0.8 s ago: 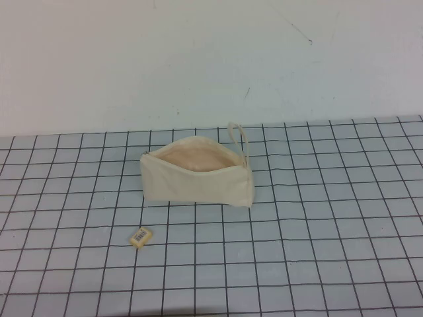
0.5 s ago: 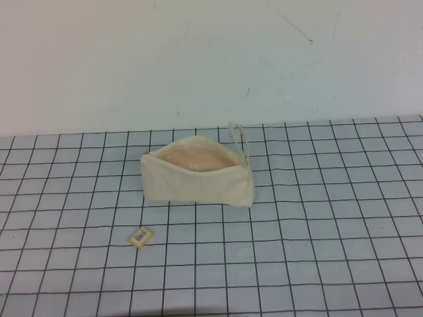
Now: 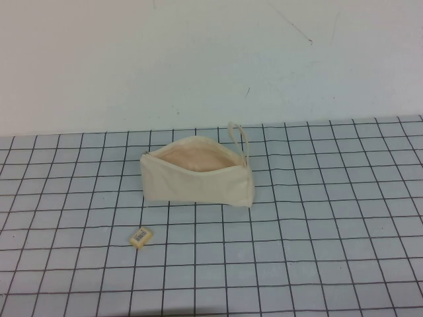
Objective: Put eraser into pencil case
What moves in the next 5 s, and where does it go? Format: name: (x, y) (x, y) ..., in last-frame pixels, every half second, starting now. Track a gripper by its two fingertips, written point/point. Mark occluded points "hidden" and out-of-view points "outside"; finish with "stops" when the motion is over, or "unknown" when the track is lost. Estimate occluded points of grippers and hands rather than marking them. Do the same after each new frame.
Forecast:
small yellow eraser: (141, 237) (141, 237) (141, 237) (141, 237) (141, 237) (141, 237) (141, 237) (140, 237) (146, 203) hidden hidden
robot's left gripper: outside outside outside outside outside (56, 219)/(56, 219) (124, 212)/(129, 214) (131, 230)/(149, 242) (134, 221)/(143, 226) (171, 118)/(182, 122) (147, 94)/(152, 96)

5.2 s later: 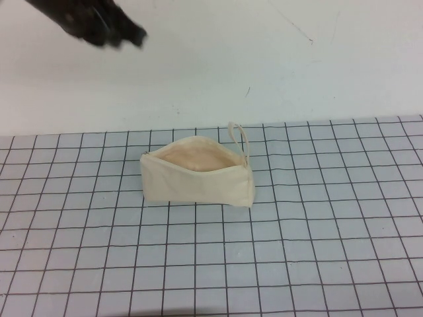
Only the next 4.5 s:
robot's left gripper: (113, 34)/(113, 34) outside outside (67, 258)/(67, 258) outside outside outside stops

